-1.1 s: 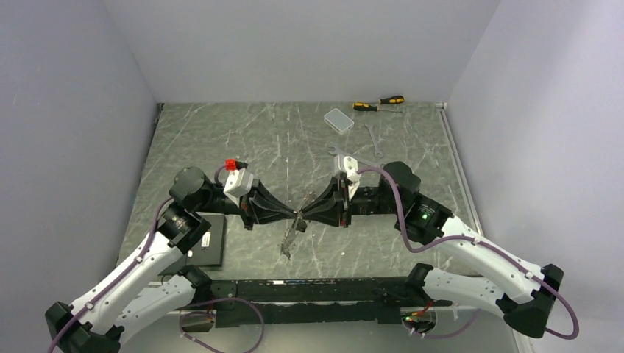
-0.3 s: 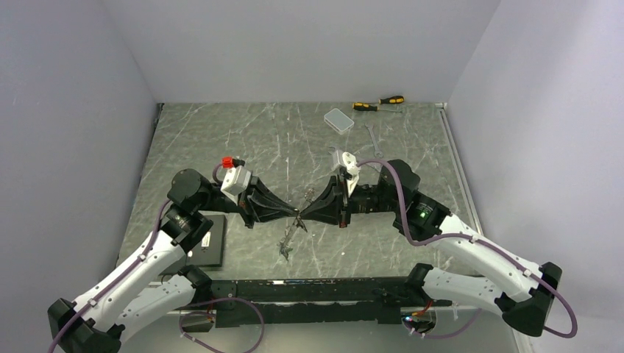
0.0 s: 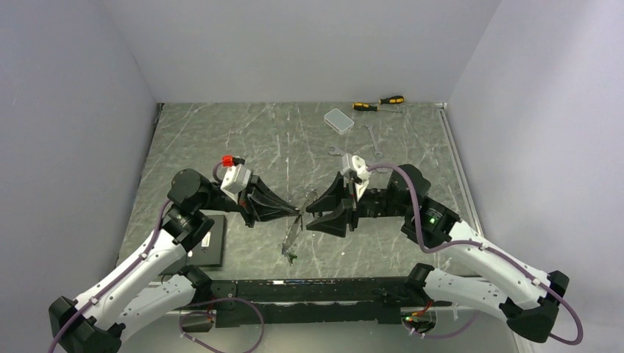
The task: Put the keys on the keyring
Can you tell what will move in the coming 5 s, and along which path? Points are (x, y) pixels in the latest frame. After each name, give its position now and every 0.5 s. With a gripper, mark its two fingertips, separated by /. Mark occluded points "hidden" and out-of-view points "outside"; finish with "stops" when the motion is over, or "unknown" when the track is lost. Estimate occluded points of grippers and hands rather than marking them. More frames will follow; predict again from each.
large metal keyring with tagged keys: (296, 225) (296, 226) (299, 220) (301, 209) (298, 202) (297, 204) (300, 210) (305, 216) (302, 218) (289, 211) (258, 161)
robot's left gripper: (298, 211)/(298, 211) (299, 210)/(299, 210) (300, 205)/(300, 205) (301, 195)/(301, 195) (302, 190)/(302, 190) (302, 189)/(302, 189) (303, 196)/(303, 196) (303, 203)/(303, 203) (288, 189)/(294, 221) (252, 175)/(274, 198) (201, 167)/(233, 174)
robot's right gripper: (306, 225)/(306, 209) (310, 221)/(311, 204) (305, 222)/(307, 201) (303, 214)/(306, 199) (300, 205)/(303, 197) (303, 199)/(304, 199) (311, 205)/(311, 204) (312, 208)/(312, 207) (308, 211)/(308, 211) (295, 200)/(296, 200) (251, 132)/(251, 132)

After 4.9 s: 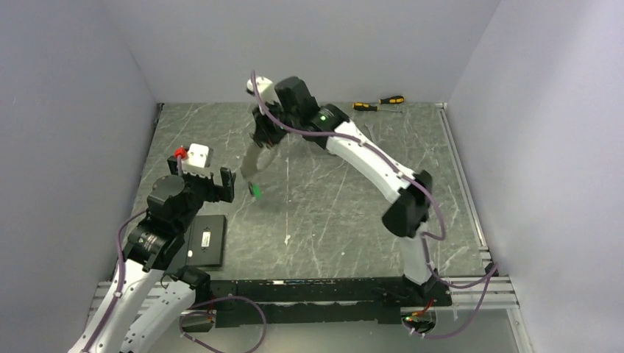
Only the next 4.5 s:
large metal keyring with tagged keys: (256, 159) (267, 173) (276, 198) (282, 204) (281, 206) stops
robot's right gripper: (255, 139)/(255, 139) (275, 181)/(275, 181) (298, 203)/(299, 203) (305, 218)/(305, 217) (295, 216)/(295, 216) (306, 226)/(308, 224) (317, 225)/(326, 215) (295, 234)/(304, 227) (311, 221)/(322, 216) (331, 190)/(356, 178)

